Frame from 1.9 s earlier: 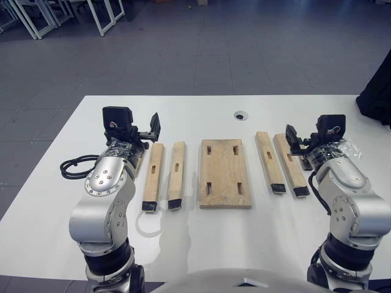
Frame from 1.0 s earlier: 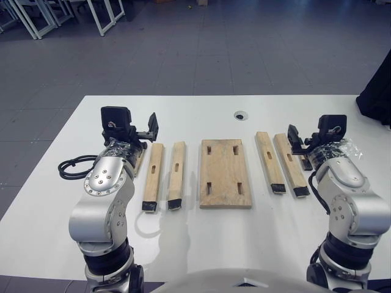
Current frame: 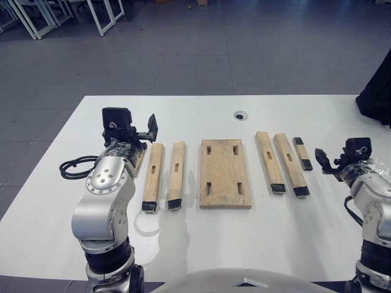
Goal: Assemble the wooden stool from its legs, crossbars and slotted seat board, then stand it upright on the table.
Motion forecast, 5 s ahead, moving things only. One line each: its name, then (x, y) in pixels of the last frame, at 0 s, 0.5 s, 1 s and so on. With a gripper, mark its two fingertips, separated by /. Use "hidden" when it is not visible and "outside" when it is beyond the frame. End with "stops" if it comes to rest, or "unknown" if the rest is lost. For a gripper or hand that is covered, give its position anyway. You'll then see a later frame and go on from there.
short wooden crossbar: (302, 154) (302, 154) (302, 154) (306, 151) (308, 129) (232, 99) (216, 108) (206, 112) (196, 109) (165, 119) (140, 146)
left gripper: (123, 115)/(153, 114) (125, 112)/(155, 111) (128, 108)/(157, 107) (130, 107)/(159, 106) (151, 103)/(175, 102) (205, 94)/(209, 78) (207, 98)/(211, 85) (206, 98)/(210, 90) (192, 93)/(196, 90) (159, 103)/(164, 102) (134, 134)/(140, 133)
right gripper: (316, 148)/(345, 148) (309, 178)/(334, 178) (299, 162)/(321, 161) (303, 158)/(315, 157) (307, 140)/(318, 137) (236, 115)/(247, 109) (221, 124)/(232, 117) (212, 127)/(222, 120) (210, 128)/(223, 118) (222, 134)/(242, 122) (241, 135)/(266, 128)

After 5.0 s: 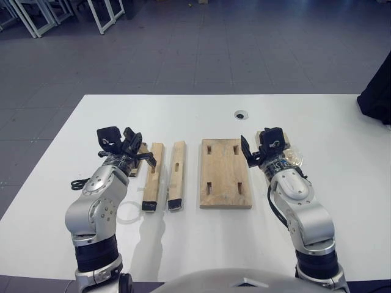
short wooden crossbar: (140, 146) (140, 154) (138, 156) (144, 158) (147, 157) (147, 156) (148, 157) (151, 157) (152, 157) (148, 157) (159, 77)
slotted wooden stool leg: (153, 177) (153, 177) (150, 177) (151, 179) (155, 177) (157, 176) (157, 177) (158, 178) (158, 178) (157, 178) (190, 99)
left gripper: (134, 134)/(140, 133) (132, 140)/(138, 140) (131, 143)/(137, 143) (138, 145)/(144, 145) (142, 144)/(149, 144) (127, 100)/(143, 98) (125, 91)/(144, 88) (133, 145)/(154, 143) (141, 195)/(162, 195) (145, 193)/(161, 192) (178, 126)/(191, 123)
right gripper: (241, 135)/(266, 128) (240, 136)/(265, 128) (240, 134)/(265, 126) (240, 134)/(264, 125) (241, 131)/(265, 123) (242, 130)/(266, 122) (243, 130)/(267, 122) (247, 132)/(272, 125) (250, 132)/(275, 126) (247, 127)/(272, 119) (239, 112)/(260, 113)

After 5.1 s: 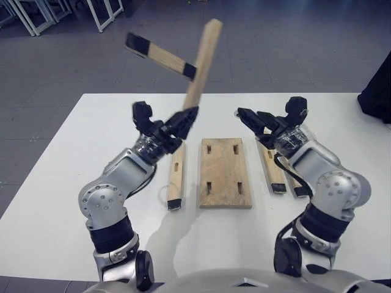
short wooden crossbar: (162, 57) (182, 68) (192, 78) (200, 83) (230, 71) (257, 62) (255, 61) (235, 98) (224, 124) (227, 134) (224, 139)
slotted wooden stool leg: (199, 79) (221, 81) (232, 89) (239, 95) (268, 82) (285, 73) (283, 73) (264, 105) (253, 129) (255, 139) (253, 144)
slotted wooden seat board: (224, 173) (224, 173) (224, 173) (224, 173) (224, 173) (224, 173) (221, 173) (212, 187) (207, 194) stops
left gripper: (186, 110)/(199, 107) (200, 119)/(208, 118) (208, 130)/(214, 128) (202, 146)/(209, 136) (188, 152)/(202, 161) (199, 175)/(209, 192) (198, 175)/(206, 190) (187, 183)/(191, 199) (181, 187)/(182, 203) (181, 186)/(183, 201) (183, 186)/(185, 201)
right gripper: (238, 109)/(257, 112) (215, 99)/(230, 115) (208, 100)/(214, 112) (215, 107)/(218, 113) (241, 95)/(245, 100) (259, 83)/(268, 84) (257, 83)/(266, 84) (242, 120)/(250, 117) (234, 146)/(243, 140) (237, 156)/(246, 148) (234, 160)/(245, 150)

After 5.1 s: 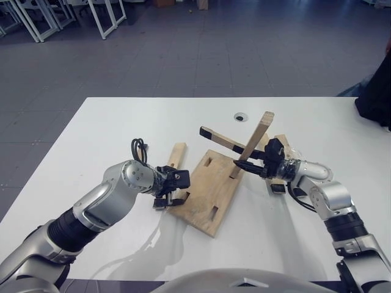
short wooden crossbar: (223, 140) (223, 140) (222, 139) (222, 139) (221, 139) (219, 139) (217, 139) (209, 141) (203, 144) stops
slotted wooden stool leg: (252, 145) (253, 143) (252, 143) (252, 143) (251, 143) (250, 142) (248, 140) (239, 132) (230, 129) stops
slotted wooden seat board: (210, 192) (211, 192) (211, 192) (211, 192) (210, 192) (210, 192) (211, 193) (220, 193) (223, 193) stops
slotted wooden stool leg: (291, 165) (291, 165) (291, 165) (291, 165) (291, 165) (291, 165) (292, 160) (302, 121) (306, 45) (230, 48) (177, 63)
left gripper: (183, 186)/(185, 201) (184, 186)/(186, 201) (183, 186)/(186, 201) (183, 184)/(186, 200) (179, 176)/(182, 193) (175, 168)/(178, 185) (178, 178)/(181, 195) (193, 190)/(198, 210) (198, 163)/(206, 185) (193, 101)/(206, 98) (207, 76)/(201, 72)
right gripper: (233, 161)/(244, 151) (245, 159)/(256, 145) (271, 128)/(290, 110) (252, 82)/(275, 80) (265, 120)/(288, 118) (278, 159)/(301, 157) (285, 173)/(305, 171) (297, 140)/(314, 139) (302, 84)/(325, 82) (244, 93)/(262, 84) (213, 118)/(228, 105)

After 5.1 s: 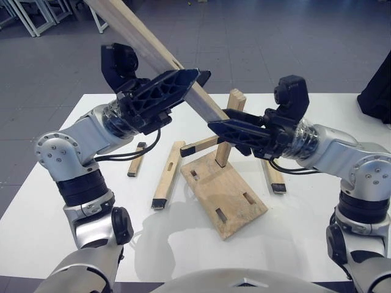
short wooden crossbar: (203, 144) (203, 144) (203, 144) (204, 144) (206, 145) (207, 146) (210, 146) (212, 145) (213, 144) (218, 143) (228, 144)
slotted wooden stool leg: (230, 129) (230, 129) (230, 129) (230, 129) (233, 131) (236, 133) (240, 134) (244, 134) (244, 133) (249, 134) (259, 137)
slotted wooden stool leg: (168, 66) (169, 76) (164, 114) (160, 146) (167, 147) (174, 149) (180, 148) (184, 144) (185, 142) (189, 140) (198, 139)
left gripper: (211, 73)/(199, 70) (208, 77)/(200, 74) (190, 114)/(190, 118) (179, 146)/(185, 157) (183, 148)/(190, 160) (187, 151)/(195, 162) (191, 151)/(199, 163) (195, 147)/(203, 159) (194, 146)/(201, 158) (196, 147)/(202, 160) (202, 151)/(206, 165)
right gripper: (208, 124)/(222, 110) (213, 120)/(218, 106) (221, 162)/(227, 144) (224, 200)/(237, 179) (223, 190)/(235, 172) (222, 180)/(233, 166) (217, 148)/(228, 140) (209, 125)/(219, 120) (243, 135)/(252, 129) (254, 155)/(262, 149) (233, 196)/(238, 188)

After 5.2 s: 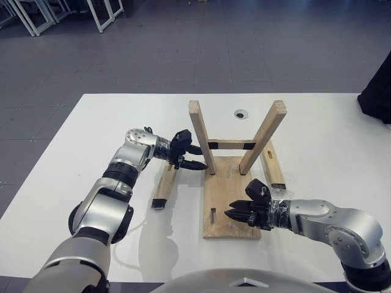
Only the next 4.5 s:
short wooden crossbar: (232, 145) (232, 145) (232, 145) (232, 145) (230, 145) (225, 144) (221, 144) stops
slotted wooden stool leg: (263, 138) (263, 138) (263, 138) (263, 138) (260, 136) (253, 133) (247, 129) stops
slotted wooden stool leg: (202, 138) (202, 138) (202, 138) (202, 138) (201, 140) (197, 143) (194, 147) stops
short wooden crossbar: hidden (137, 159) (137, 159) (139, 160) (153, 143) (183, 100) (214, 60) (237, 80) (259, 102) (281, 124)
left gripper: (205, 152)/(208, 167) (139, 113)/(158, 128) (127, 171)/(149, 172) (132, 167)/(146, 167) (145, 148)/(157, 149) (173, 109)/(186, 112) (200, 72)/(216, 79) (181, 87)/(198, 92) (151, 102)/(170, 105) (120, 118)/(142, 118)
right gripper: (224, 212)/(229, 204) (221, 197)/(227, 190) (221, 177)/(228, 170) (220, 174)/(227, 168) (216, 151)/(223, 146) (209, 96)/(215, 97) (201, 44)/(208, 50) (222, 62)/(230, 67) (249, 86)/(258, 89) (276, 111)/(286, 112)

